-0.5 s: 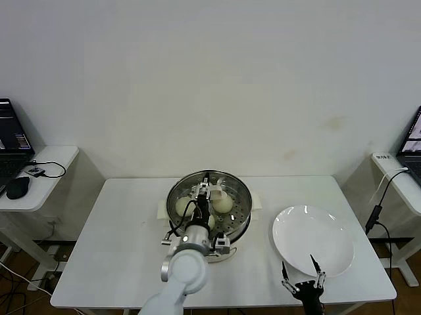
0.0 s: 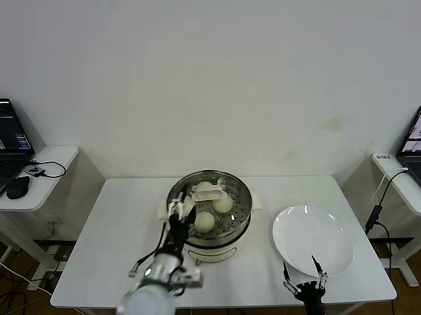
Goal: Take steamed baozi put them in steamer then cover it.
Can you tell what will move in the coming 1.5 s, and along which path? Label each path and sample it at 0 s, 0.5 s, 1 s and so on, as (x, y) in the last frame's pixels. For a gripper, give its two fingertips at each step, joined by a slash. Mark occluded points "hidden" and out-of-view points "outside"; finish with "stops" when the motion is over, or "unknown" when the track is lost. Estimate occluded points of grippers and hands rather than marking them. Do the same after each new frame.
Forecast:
robot's left gripper: (187, 184)/(196, 204) (134, 212)/(163, 226) (101, 249)/(132, 249) (98, 264)/(127, 260)
robot's right gripper: (311, 257)/(285, 263) (308, 258)/(281, 265) (306, 267)/(280, 275) (301, 272)/(274, 280)

